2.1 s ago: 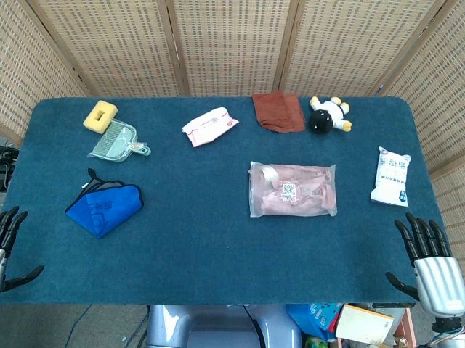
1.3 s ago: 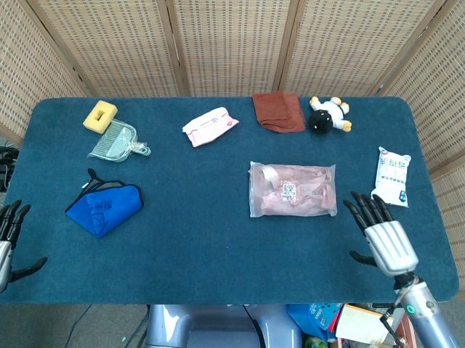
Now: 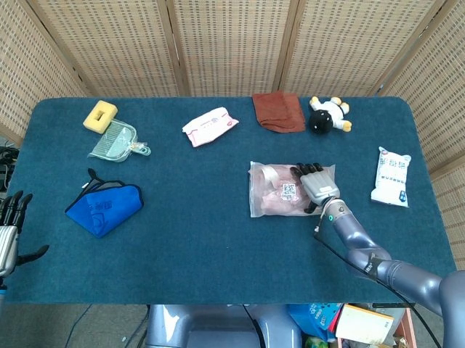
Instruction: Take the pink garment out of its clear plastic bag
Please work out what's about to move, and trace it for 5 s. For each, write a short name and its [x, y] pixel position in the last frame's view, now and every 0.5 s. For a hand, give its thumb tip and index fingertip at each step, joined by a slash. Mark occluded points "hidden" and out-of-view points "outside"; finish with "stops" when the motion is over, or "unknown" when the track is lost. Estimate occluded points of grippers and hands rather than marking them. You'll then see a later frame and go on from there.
clear plastic bag: [293, 190] [288, 191] [256, 197] [215, 207] [191, 204] [183, 206] [182, 208] [184, 206] [185, 206] [183, 206] [187, 203]
pink floral garment: [294, 191] [289, 192] [257, 199] [217, 209] [192, 206] [184, 207] [183, 209] [185, 207] [187, 207] [185, 208] [188, 204]
left robot hand: [49, 246]/[32, 194] [50, 246]/[33, 194] [59, 233]/[48, 181] [95, 204]/[102, 152] [131, 203]/[143, 158] [142, 206]/[155, 170] [142, 211]/[160, 176] [144, 210]/[158, 178] [145, 210]/[155, 181] [146, 212]/[160, 180] [147, 212]/[156, 179]
right robot hand: [305, 211]/[291, 169] [304, 206]/[296, 183] [282, 210]/[268, 183] [243, 215]/[225, 188] [217, 215]/[204, 187] [207, 216]/[196, 187] [206, 218]/[195, 188] [209, 215]/[197, 186] [210, 215]/[198, 186] [208, 216]/[196, 186] [211, 212]/[199, 183]

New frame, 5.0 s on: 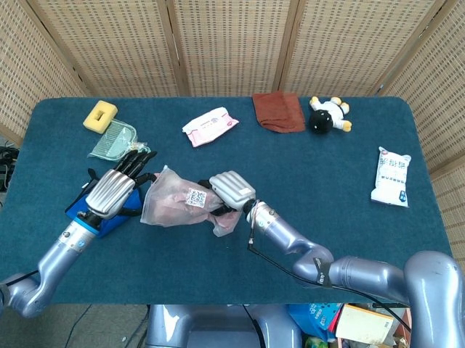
clear plastic bag: [187, 203] [183, 206] [184, 204] [185, 204] [186, 203] [191, 199] [201, 192] [208, 191] stops
pink floral garment: [188, 204] [185, 207] [185, 206] [186, 205] [187, 205] [192, 201] [201, 193] [208, 191] stops
left robot hand: [147, 212]/[156, 179] [148, 212]/[163, 180] [153, 207]/[166, 180] [158, 202]/[169, 180] [160, 200]/[170, 182] [163, 196]/[174, 178] [173, 187]/[185, 169] [181, 184]/[193, 167] [185, 184]/[197, 167] stops
right robot hand: [211, 212]/[199, 183] [208, 215]/[196, 184] [209, 212]/[196, 183] [210, 213]/[197, 183] [212, 214]/[198, 183] [225, 215]/[205, 179] [266, 213]/[239, 173] [264, 223]/[249, 215] [246, 217]/[229, 232] [237, 210]/[221, 226] [234, 208]/[219, 223]

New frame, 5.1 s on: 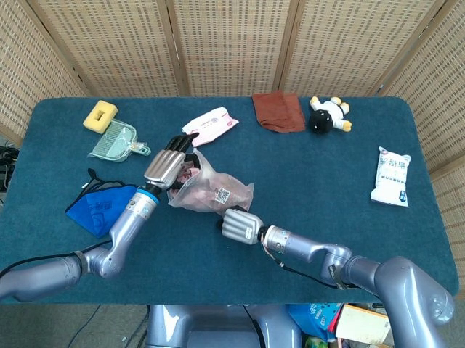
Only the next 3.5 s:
clear plastic bag: [211, 191] [211, 191] [210, 191] [237, 185] [271, 178] [287, 178] [267, 176] [272, 183]
pink floral garment: [210, 191] [209, 191] [208, 190] [174, 181] [131, 169] [109, 172] [110, 178] [110, 178]
left robot hand: [185, 184]/[198, 167] [188, 182]/[195, 164] [185, 181]/[192, 163] [145, 165]/[149, 150] [97, 146]/[96, 133] [59, 148]/[58, 135] [41, 172]/[17, 113] [29, 223]/[0, 178]
right robot hand: [233, 208]/[219, 223] [237, 208]/[224, 220] [238, 208]/[226, 219] [268, 197]/[257, 208] [306, 184]/[296, 194] [321, 185]/[307, 199] [320, 194]/[306, 177] [356, 226]/[349, 178]

